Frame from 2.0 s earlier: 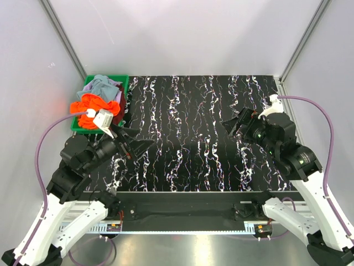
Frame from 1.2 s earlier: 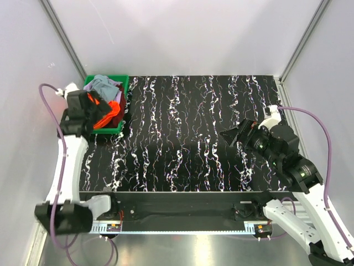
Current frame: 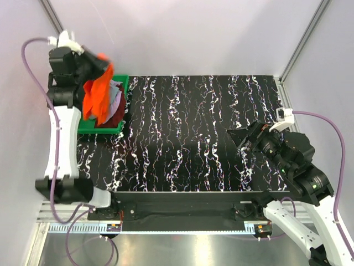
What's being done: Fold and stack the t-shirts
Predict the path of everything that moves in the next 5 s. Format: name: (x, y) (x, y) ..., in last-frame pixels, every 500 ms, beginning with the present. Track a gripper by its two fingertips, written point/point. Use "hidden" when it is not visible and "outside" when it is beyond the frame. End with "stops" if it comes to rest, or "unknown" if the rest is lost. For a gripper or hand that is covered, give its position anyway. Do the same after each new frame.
orange t-shirt: (98, 91) (216, 137) (222, 155) (222, 155) (222, 155) (216, 151) (206, 150) (205, 150) (205, 150) (204, 141) (201, 107)
robot's left gripper: (109, 61)/(109, 61) (185, 141)/(186, 141) (166, 147)/(180, 146) (189, 154)/(201, 158) (204, 177)/(215, 182) (172, 143)/(172, 143) (151, 162)/(160, 159) (155, 139)/(168, 137) (168, 143)/(175, 142) (165, 109)/(165, 109) (157, 110)/(169, 107)
robot's right gripper: (228, 130)/(243, 131) (233, 132)/(249, 137) (228, 137)/(243, 142) (237, 146)/(247, 153) (248, 149)/(257, 157) (247, 147)/(255, 156) (236, 136)/(244, 143) (234, 114)/(241, 119) (234, 112)/(236, 113) (251, 105)/(251, 105) (254, 131)/(254, 131)

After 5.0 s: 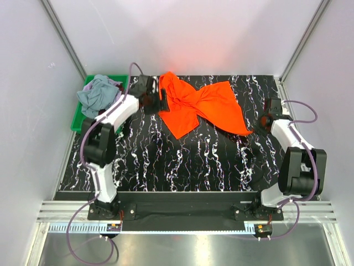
orange t-shirt: (201, 105) (201, 105) (201, 105) (201, 105) (201, 105) (201, 105) (202, 110) (192, 122) (197, 113) (201, 85) (199, 91)
robot's left gripper: (157, 113)/(169, 111) (159, 131)/(170, 127) (170, 138)/(179, 133) (174, 138)/(181, 132) (174, 138)/(179, 134) (178, 135)/(178, 135) (161, 116)/(161, 116) (114, 66)/(114, 66) (120, 52)/(120, 52) (116, 36)/(116, 36) (84, 37)/(84, 37)
robot's right gripper: (254, 131)/(254, 131) (250, 131)/(250, 131) (248, 131)/(248, 131) (248, 132)/(248, 132) (248, 132)/(248, 132) (248, 131)/(248, 131) (260, 114)/(260, 114) (293, 75)/(293, 75) (289, 57)/(289, 57) (300, 35)/(300, 35) (324, 40)/(324, 40)

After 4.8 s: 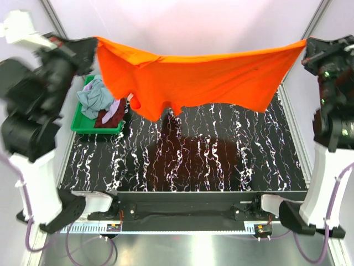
orange t-shirt: (196, 79) (205, 115) (205, 99) (205, 82) (208, 133) (210, 175) (206, 160) (204, 142) (204, 131) (204, 128) (204, 132)
robot's left gripper: (95, 36)/(95, 36) (110, 33)/(110, 33) (124, 31)/(124, 31) (111, 38)/(111, 38) (64, 81)/(64, 81) (111, 81)/(111, 81) (157, 93)/(157, 93) (164, 75)/(164, 75) (157, 70)/(157, 70) (158, 84)/(158, 84) (153, 91)/(153, 91)
robot's right gripper: (312, 38)/(312, 38) (316, 35)/(316, 35) (296, 32)/(296, 32) (307, 38)/(307, 38) outside (320, 92)/(320, 92) (269, 106)/(269, 106) (261, 91)/(261, 91) (260, 83)/(260, 83) (264, 86)/(264, 86) (262, 95)/(262, 95)

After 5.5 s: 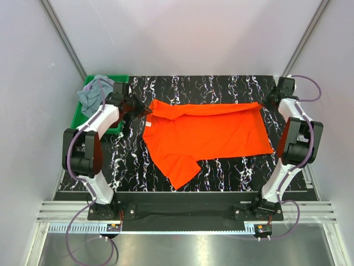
robot's left gripper: (151, 111)/(151, 111) (153, 126)/(153, 126) (154, 138)/(160, 133) (148, 103)/(156, 99) (150, 108)/(159, 106) (154, 99)/(162, 99) (152, 102)/(158, 103) (154, 103)/(157, 104) (154, 101)/(154, 101) (151, 104)/(151, 104) (144, 99)/(148, 97)
robot's right gripper: (262, 104)/(262, 104) (262, 115)/(262, 115) (263, 121)/(263, 121) (264, 117)/(264, 117) (263, 115)/(263, 115) (262, 117)/(262, 117) (262, 117)/(262, 117) (262, 117)/(262, 117) (264, 117)/(264, 117) (265, 120)/(265, 120) (266, 120)/(266, 120)

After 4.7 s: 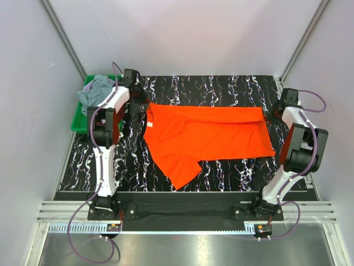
robot's left gripper: (148, 102)/(149, 101) (147, 100)/(154, 97) (150, 104)/(156, 103) (150, 104)/(150, 104) (152, 102)/(153, 100) (149, 100)/(155, 97) (154, 130)/(161, 128) (158, 132)/(165, 129) (159, 135)/(167, 132) (161, 135)/(166, 133) (164, 129)/(164, 129)
robot's right gripper: (266, 120)/(266, 120) (266, 120)/(266, 120) (266, 120)/(266, 120) (269, 120)/(269, 120) (270, 121)/(270, 121) (269, 121)/(269, 121) (271, 115)/(274, 118) (261, 124)/(264, 127) (207, 122)/(211, 125) (191, 126)/(195, 127) (191, 124)/(195, 126)

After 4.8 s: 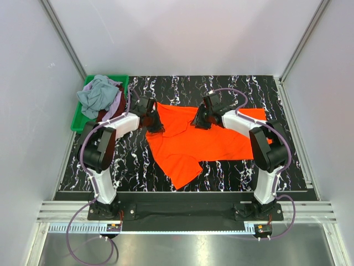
robot's left gripper: (164, 130)/(164, 130) (161, 126)/(161, 126) (156, 125)/(156, 125) (156, 126)/(156, 126) (157, 122)/(157, 122) (155, 124)/(155, 124) (158, 136)/(158, 136) (156, 139)/(158, 138) (151, 110)/(156, 108) (151, 114)/(157, 113) (151, 112)/(151, 112)
robot's right gripper: (192, 125)/(196, 127) (188, 124)/(192, 126) (183, 129)/(186, 131) (181, 127)/(185, 128) (182, 126)/(182, 126) (185, 126)/(185, 126) (186, 128)/(186, 128) (185, 131)/(187, 131) (212, 119)/(214, 120) (236, 114)/(237, 115) (250, 112)/(252, 113)

